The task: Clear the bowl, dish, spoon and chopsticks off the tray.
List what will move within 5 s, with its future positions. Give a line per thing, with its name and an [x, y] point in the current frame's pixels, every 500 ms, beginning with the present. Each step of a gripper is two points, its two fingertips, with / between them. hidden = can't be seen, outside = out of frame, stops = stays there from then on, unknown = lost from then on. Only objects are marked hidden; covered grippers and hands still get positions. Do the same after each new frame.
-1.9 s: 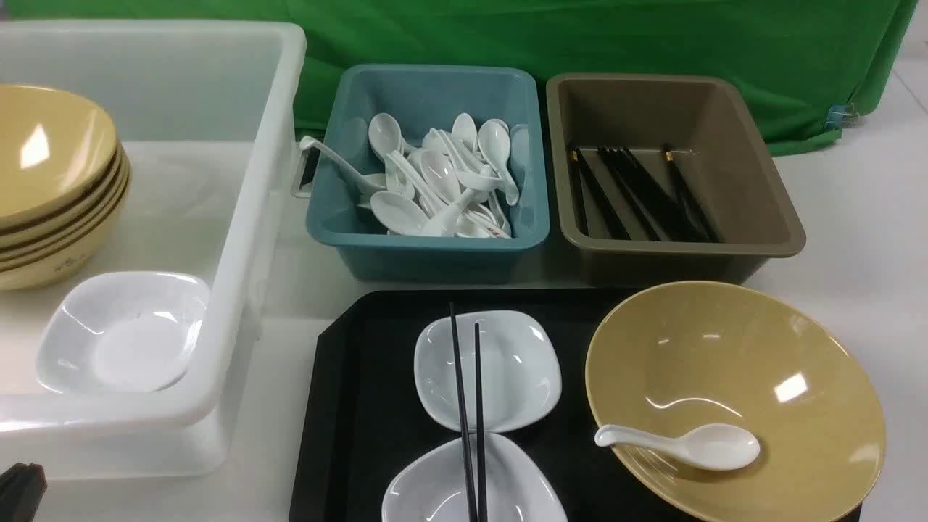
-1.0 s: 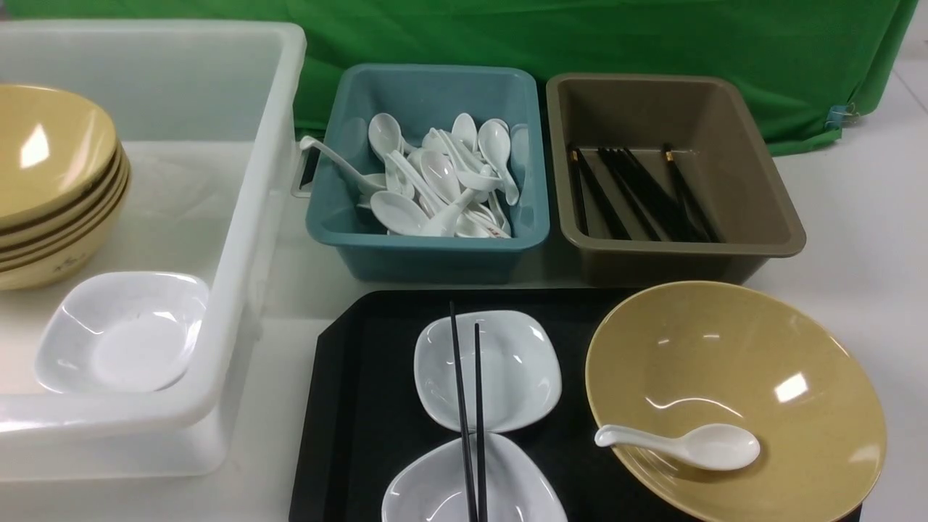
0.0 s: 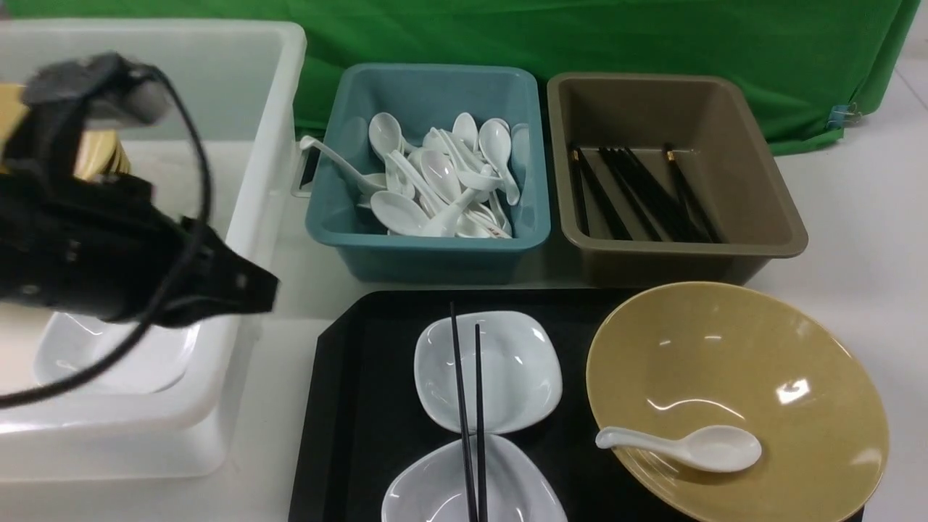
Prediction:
white soup spoon: [686, 445] [686, 445] [686, 445] [686, 445] [681, 445] [685, 425] [627, 274] [552, 125] [474, 196] [460, 209] [462, 208]
robot's left gripper: [292, 309]/[292, 309] [331, 377]/[332, 377] [342, 385]/[343, 386] [342, 385]/[343, 386] [348, 366]/[348, 366] [346, 364]/[347, 365] [345, 341]/[346, 341] [247, 178]/[248, 178] [306, 148]/[307, 149] [334, 279]/[334, 279] [445, 475]/[471, 481]
robot's right gripper: [910, 274]/[911, 273] [731, 517]/[731, 517] [700, 427]/[700, 427] [830, 335]/[841, 327] [652, 440]/[672, 395] [639, 442]/[653, 409] [646, 364]/[658, 345] [478, 106]/[494, 97] [405, 106]/[442, 94] [578, 139]/[582, 137] [679, 257]/[687, 252]

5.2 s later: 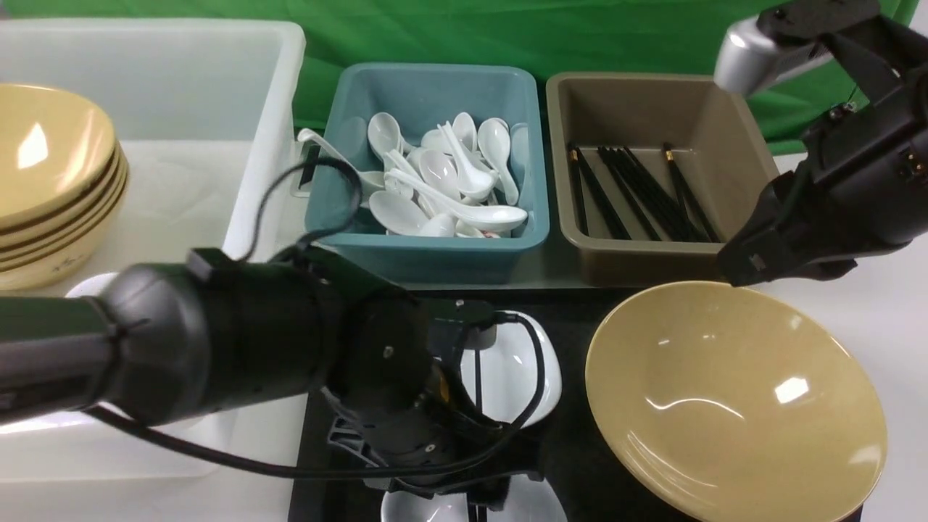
pair of black chopsticks: [473, 426] [471, 423] [493, 409] [528, 362] [608, 164] [646, 126] [648, 162] [645, 194] stops
robot's left gripper: [444, 485]/[503, 496] [466, 500]/[507, 505] [488, 497]/[491, 498] [521, 416]/[524, 417] [602, 199]/[605, 199] [648, 190]/[651, 190] [634, 174]/[661, 175] [685, 82]/[686, 83] [569, 273]/[569, 273] [589, 324]/[649, 347] [639, 374]/[648, 377]
robot's right gripper: [686, 246]/[695, 241] [683, 233]/[691, 228] [681, 233]/[692, 226] [680, 234]/[693, 225] [703, 220]/[716, 212] [726, 220]/[740, 211] [729, 225]/[744, 215] [877, 179]/[894, 167] outside outside outside

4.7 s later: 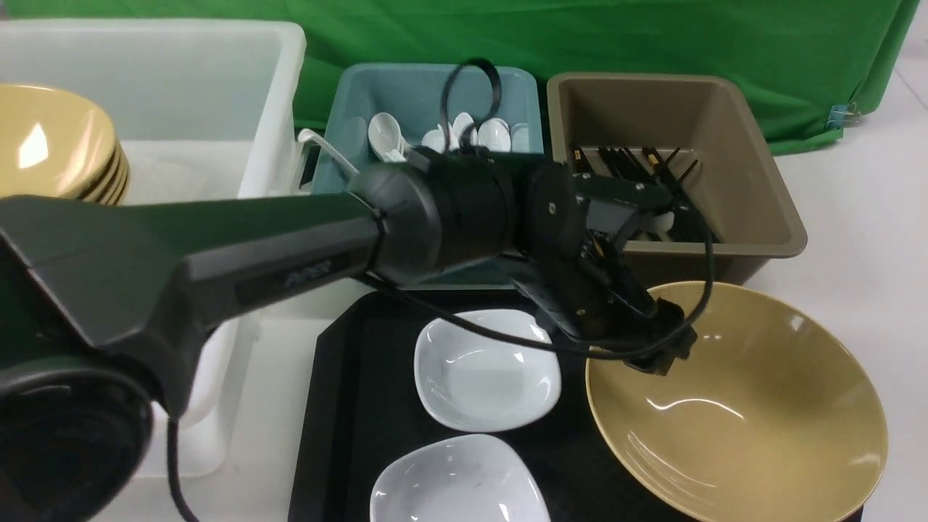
large yellow bowl: [735, 403] [721, 397] [331, 61] [14, 52] [14, 84] [14, 116] [14, 142] stops
small white dish: [461, 497] [461, 497] [461, 497] [461, 497] [461, 497] [461, 497] [461, 497] [461, 497] [474, 500] [466, 373] [113, 186]
robot's left gripper: [612, 340]/[670, 365] [632, 330]/[635, 331] [210, 34]/[213, 33] outside outside outside [285, 175]/[285, 175] [410, 430]/[464, 464] [402, 476]/[438, 497] [419, 376]/[422, 376] [29, 191]/[32, 190]
robot's right gripper: outside outside [614, 29]/[617, 27] outside [3, 26]/[6, 23] [350, 3]/[354, 0] [646, 79]/[649, 77] [699, 313]/[701, 309] [714, 308]/[716, 304] [701, 275]/[703, 271] [480, 69]/[482, 66]

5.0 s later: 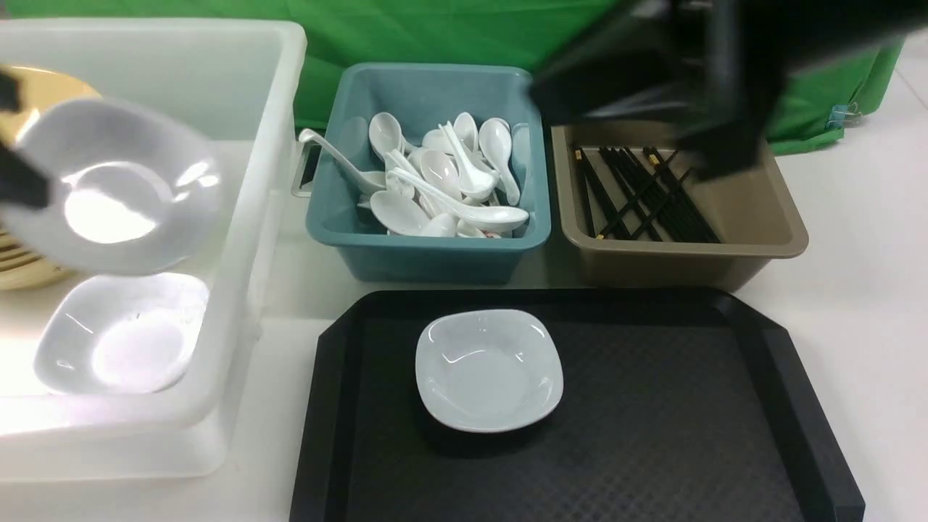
small white dish: [113, 186] [113, 302] [119, 328] stops
small white dish: [487, 370] [487, 370] [487, 370] [487, 370] [487, 370] [487, 331] [345, 254] [126, 226] [118, 310] [118, 322] [117, 323]
robot's left gripper: [29, 191]/[32, 190] [37, 312]/[45, 308] outside/[12, 213] [433, 301]/[439, 302] [420, 333]/[470, 351] [452, 344]/[468, 349] [327, 144]/[330, 144] [35, 269]/[38, 267] [33, 348]/[70, 326] [18, 233]/[31, 230] outside
robot's right gripper: [480, 69]/[482, 66] [280, 107]/[283, 102] [372, 142]/[374, 137] [671, 178]/[674, 174] [726, 230]/[729, 227] [731, 216]/[734, 213] [570, 76]/[573, 72] [287, 70]/[290, 66] [290, 75]/[293, 71] outside outside

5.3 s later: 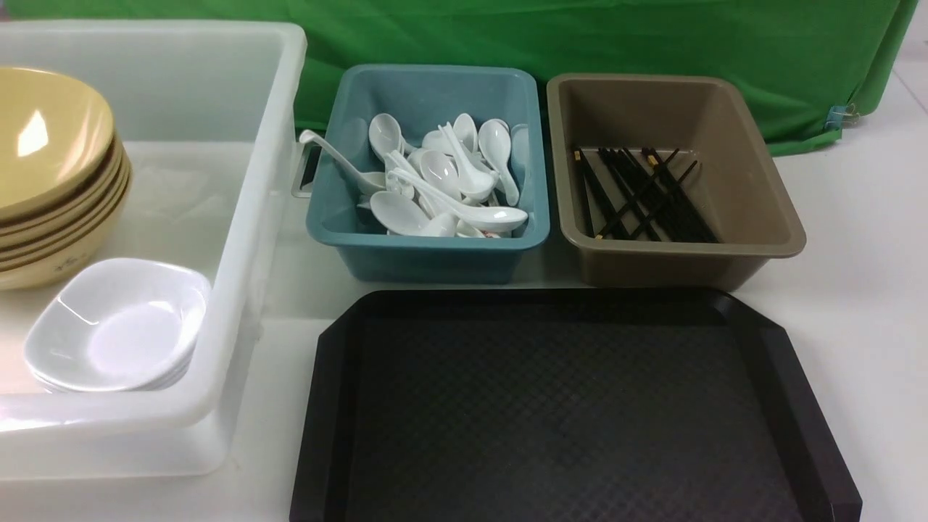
robot's left gripper: outside outside outside outside [17, 478]/[19, 478] stops

